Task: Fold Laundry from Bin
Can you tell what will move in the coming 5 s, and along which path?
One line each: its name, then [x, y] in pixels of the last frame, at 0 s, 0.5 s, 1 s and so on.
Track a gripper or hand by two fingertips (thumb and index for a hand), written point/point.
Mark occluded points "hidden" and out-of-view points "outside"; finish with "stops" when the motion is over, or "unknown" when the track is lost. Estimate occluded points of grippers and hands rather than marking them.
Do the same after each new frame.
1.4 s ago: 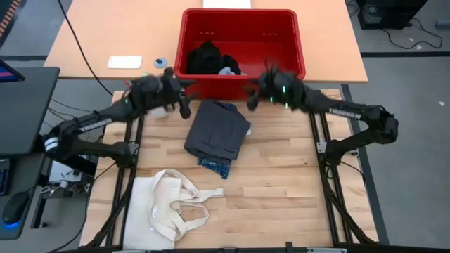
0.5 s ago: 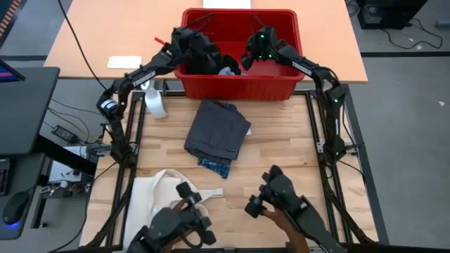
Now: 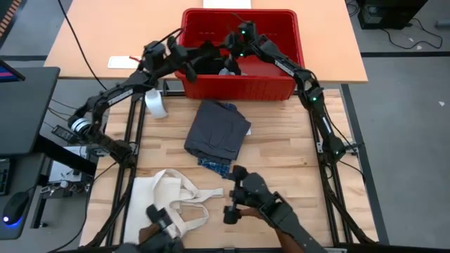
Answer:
black shirt: [212, 61] [211, 59] [210, 58] [213, 58] [229, 66] [250, 82] [263, 136] [262, 163] [256, 161] stops
hand on the right: [238, 212]/[246, 192] [236, 209]/[244, 191] [234, 207]/[242, 190] [233, 204]/[240, 190] outside outside outside outside outside outside outside
robot's left gripper: [197, 49]/[202, 57] [185, 58]/[190, 65] [184, 62]/[190, 68] [181, 60]/[186, 67] [179, 65]/[183, 73] [191, 116]/[186, 126] [198, 140]/[193, 150] [212, 157]/[206, 166] [206, 173]/[202, 182] [212, 178]/[209, 187] [226, 180]/[223, 188]
robot's right gripper: [214, 59]/[217, 47] [207, 63]/[210, 49] [205, 50]/[205, 49] [208, 23]/[208, 23] [236, 17]/[236, 16] [282, 72]/[282, 71] [318, 182]/[318, 181] [257, 122]/[257, 120] [257, 142]/[262, 130] [239, 190]/[242, 179] [239, 182]/[244, 173]

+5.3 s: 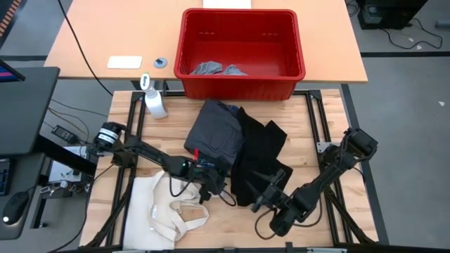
black shirt: [257, 157] [257, 157] [257, 156] [257, 153] [256, 151] [249, 146] [241, 141] [232, 135] [227, 131] [226, 132] [229, 135]
robot's left gripper: [231, 177]/[227, 184] [240, 174]/[236, 180] [241, 174]/[236, 178] [240, 184]/[240, 185] [241, 159]/[241, 159] [235, 136]/[235, 138] [224, 117]/[225, 118] [201, 96]/[201, 97] [201, 91]/[202, 92] [189, 80]/[190, 81] [189, 87]/[190, 88]
robot's right gripper: [246, 180]/[253, 171] [251, 179]/[258, 170] [250, 181]/[257, 172] [251, 182]/[257, 173] [242, 193]/[248, 183] [240, 185]/[246, 176] [232, 171]/[238, 163] [239, 155]/[247, 149] [230, 146]/[236, 139] [224, 166]/[228, 158] [225, 147]/[230, 140]

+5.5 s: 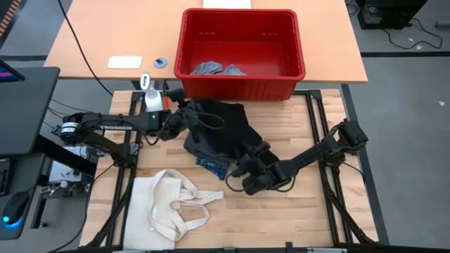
black shirt: [231, 135] [233, 137] [233, 137] [230, 134] [238, 157] [232, 167] [225, 176] [224, 178] [224, 179] [228, 183] [235, 186]
robot's left gripper: [198, 100]/[198, 101] [200, 113]/[201, 114] [198, 111]/[199, 112] [195, 110]/[195, 111] [188, 125]/[188, 127] [199, 138]/[199, 140] [198, 122]/[198, 123] [196, 122]/[196, 123] [194, 126]/[194, 128] [185, 156]/[185, 157] [194, 165]/[192, 173]
robot's right gripper: [235, 147]/[241, 140] [222, 145]/[227, 135] [227, 141]/[230, 134] [234, 141]/[235, 140] [258, 151]/[260, 146] [246, 172]/[248, 166] [217, 189]/[220, 174] [217, 186]/[224, 170] [225, 176]/[227, 170] [248, 167]/[248, 166] [281, 171]/[281, 171]

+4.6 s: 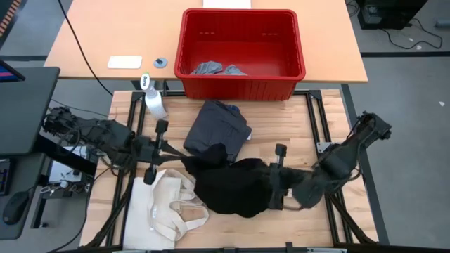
robot's left gripper: [186, 158]/[186, 159] [196, 166]/[193, 175] [206, 183]/[202, 193] [213, 193]/[208, 201] [207, 191]/[203, 198] [206, 188]/[202, 193] [203, 189]/[203, 189] [198, 188]/[198, 188] [200, 186]/[198, 191] [200, 189]/[199, 191] [200, 181]/[200, 181]
robot's right gripper: [250, 172]/[250, 171] [287, 174]/[287, 173] [287, 176]/[288, 176] [285, 174]/[286, 173] stops

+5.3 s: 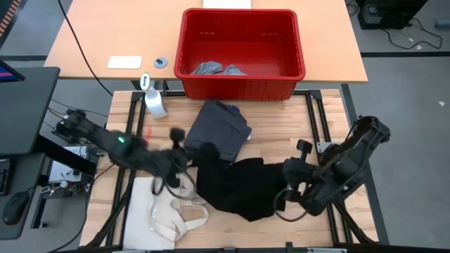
black shirt: [239, 186] [230, 170] [216, 131] [205, 97] [207, 96] [214, 137] [221, 191] [225, 223] [193, 220] [136, 210] [176, 172]
robot's left gripper: [198, 155]/[198, 155] [170, 115]/[170, 115] [125, 73]/[125, 73] [67, 19]/[68, 20] [96, 29]/[97, 29] [111, 95]/[111, 96] [142, 191]/[141, 192] outside outside [75, 160]/[76, 161] [144, 80]/[145, 81]
robot's right gripper: [277, 166]/[278, 165] [284, 162]/[284, 161] [297, 129]/[298, 126] [311, 84]/[312, 83] [304, 69]/[306, 67] [288, 150]/[289, 149] [308, 228]/[308, 227] outside outside [396, 185]/[398, 180] [279, 123]/[283, 117]

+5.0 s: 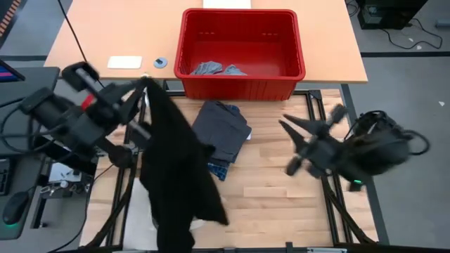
black shirt: [176, 172] [184, 159] [185, 160] [185, 160] [185, 160] [192, 169] [204, 174] [208, 178] [205, 181] stops
robot's left gripper: [144, 80]/[145, 81] [153, 57]/[153, 58] [156, 60]/[157, 60] [157, 61]/[157, 61] [157, 61]/[158, 62] [182, 83]/[182, 83] [222, 89]/[222, 90] [255, 111]/[255, 111] [253, 122]/[252, 126] [247, 143]/[240, 158] [209, 182]/[202, 192]
robot's right gripper: [279, 123]/[283, 117] [244, 149]/[247, 134] [234, 163]/[236, 152] [238, 177]/[240, 167] [228, 182]/[229, 174] [247, 160]/[247, 160] [261, 120]/[261, 119] [270, 131]/[274, 126] [271, 146]/[276, 140] [266, 152]/[271, 145] [261, 158]/[266, 151]

